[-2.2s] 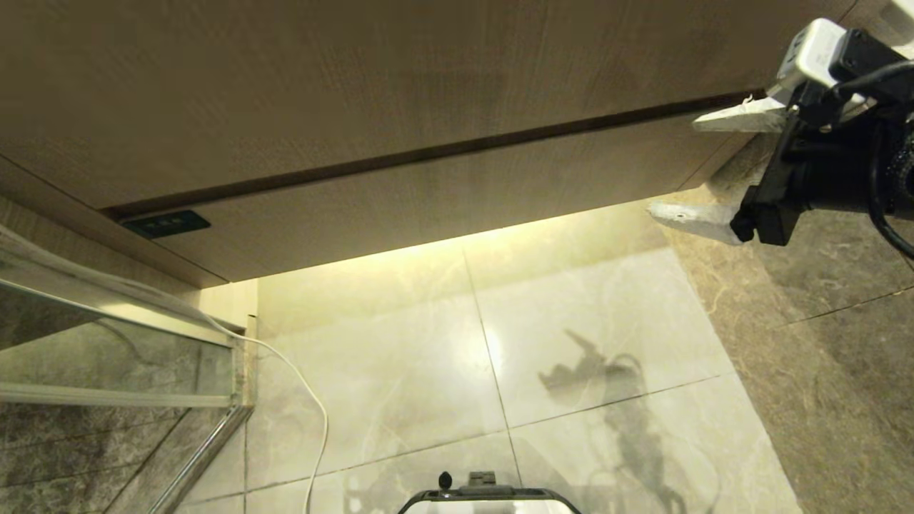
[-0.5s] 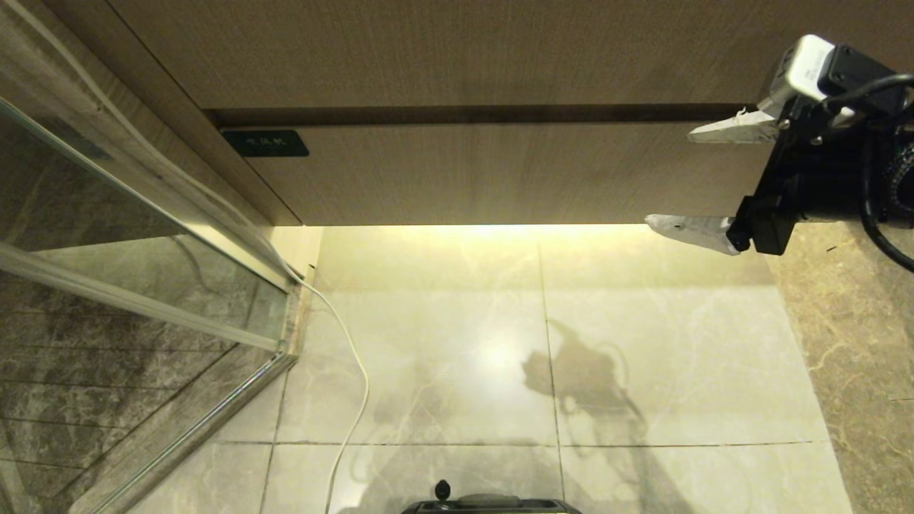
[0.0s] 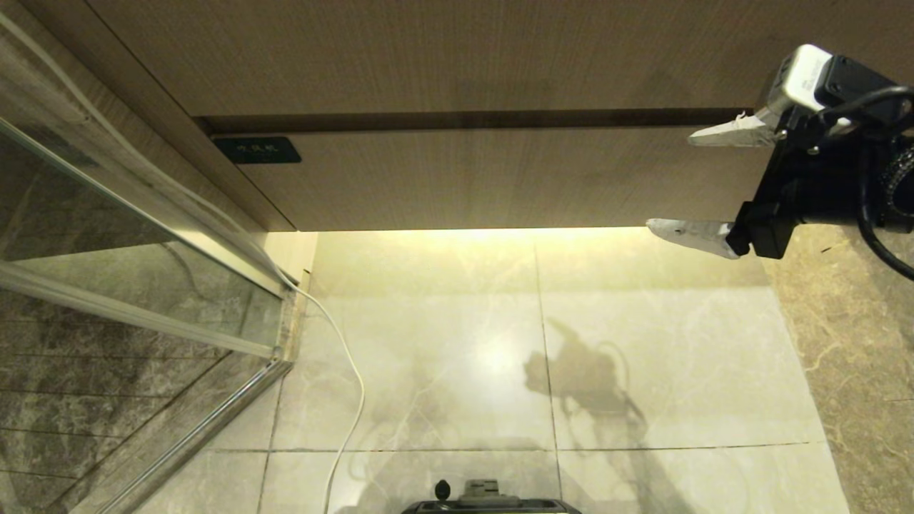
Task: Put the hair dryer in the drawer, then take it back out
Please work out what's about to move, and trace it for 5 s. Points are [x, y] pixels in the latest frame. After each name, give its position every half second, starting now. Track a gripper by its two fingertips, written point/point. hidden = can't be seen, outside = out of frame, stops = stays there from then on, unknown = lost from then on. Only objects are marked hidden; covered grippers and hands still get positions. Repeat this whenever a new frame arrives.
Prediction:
wooden drawer: [517, 177] [517, 178] [517, 179] [517, 180] [517, 180] [520, 183] [531, 209] [542, 232] [547, 244] [552, 259] [558, 281]
white hair dryer: hidden hidden hidden hidden hidden hidden hidden hidden [758, 186] [771, 213] [787, 243]
robot's right gripper: [648, 221]/[692, 135] [625, 197]/[659, 108] [603, 189]/[630, 109] [602, 198]/[627, 123] [596, 198]/[621, 124] [597, 224]/[615, 155] [623, 261]/[637, 196] [650, 291]/[661, 221] [720, 326]/[738, 244] [830, 365]/[873, 264] [876, 323]/outside

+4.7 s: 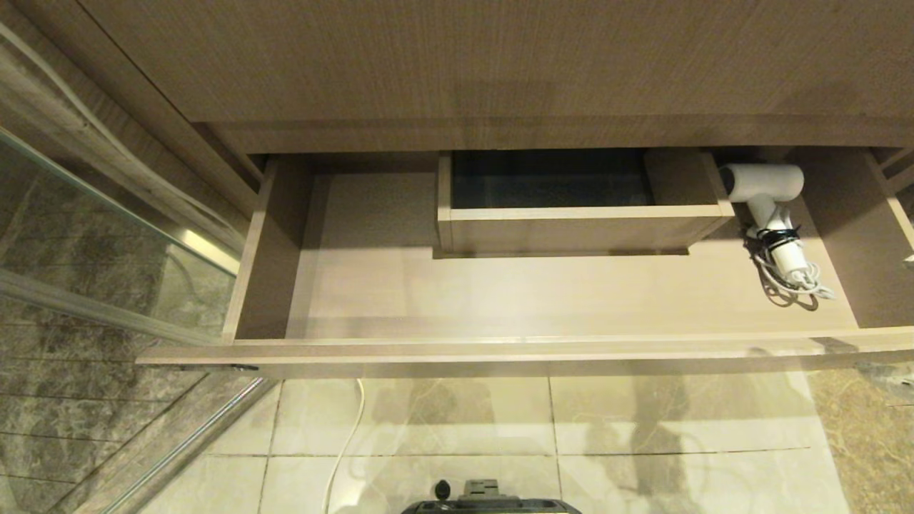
wooden drawer: [554, 264] [560, 291] [564, 313] stops
white hair dryer: [775, 223] [790, 251] [798, 269] [800, 273] [800, 273] [800, 273] [800, 273] [804, 272] [838, 252] [891, 218] hidden
robot's right gripper: [855, 364]/[906, 260] [875, 289]/outside [858, 251]/[860, 250] [845, 264]/[846, 263] [796, 263]/[828, 254] [768, 281]/[814, 267] [747, 274]/[789, 261] [758, 264]/[778, 256] [791, 258]/[814, 250] [886, 265]/outside outside

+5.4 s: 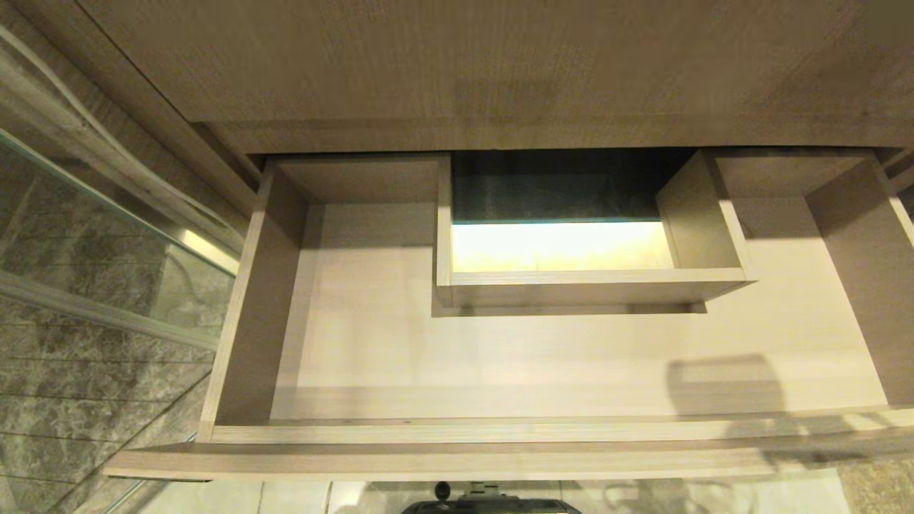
wooden drawer: [566, 317] [566, 317] [566, 324] [571, 331] [566, 334] [561, 338] [556, 345] [551, 353] [549, 364] [554, 395] [556, 405]

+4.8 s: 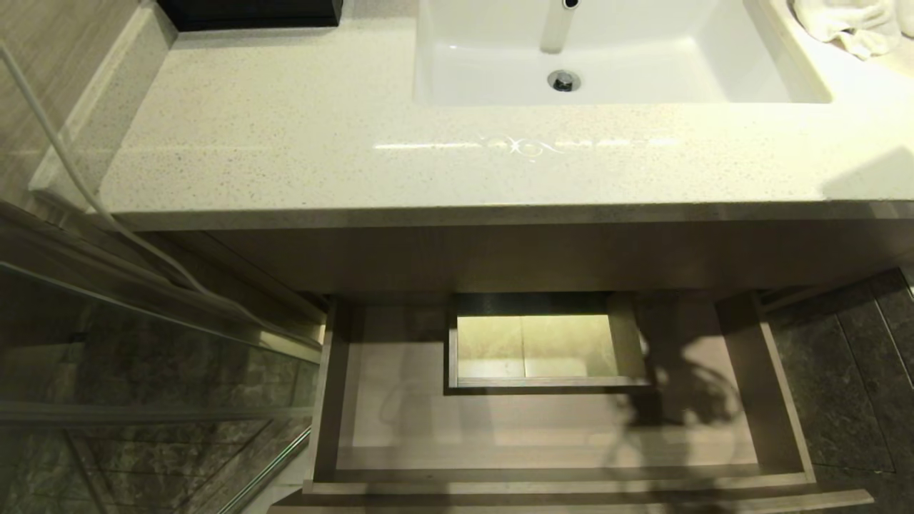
wooden drawer: [556, 405] [556, 405] [556, 405] [556, 405] [556, 405] [554, 402] [548, 365] [544, 327] [544, 302] [551, 298] [558, 297]
white hair dryer: hidden hidden [905, 40] [872, 55] [870, 56] [868, 49] [851, 27] [854, 10] [869, 5] hidden hidden
robot's right gripper: outside outside outside [890, 58]/outside outside outside outside outside outside outside outside

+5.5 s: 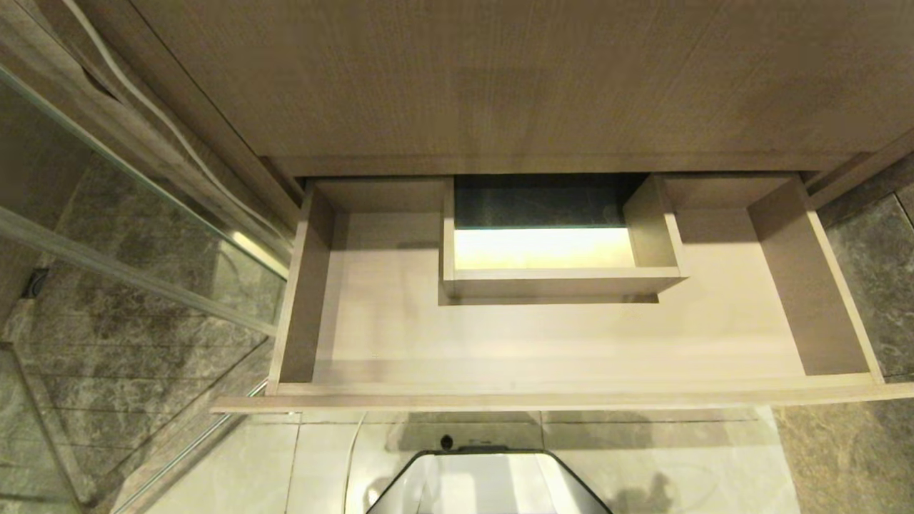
wooden drawer: [566, 297] [572, 310] [571, 319] [571, 321] [571, 323] [571, 323] [567, 307] [561, 275] [557, 241] [554, 207] [552, 194]

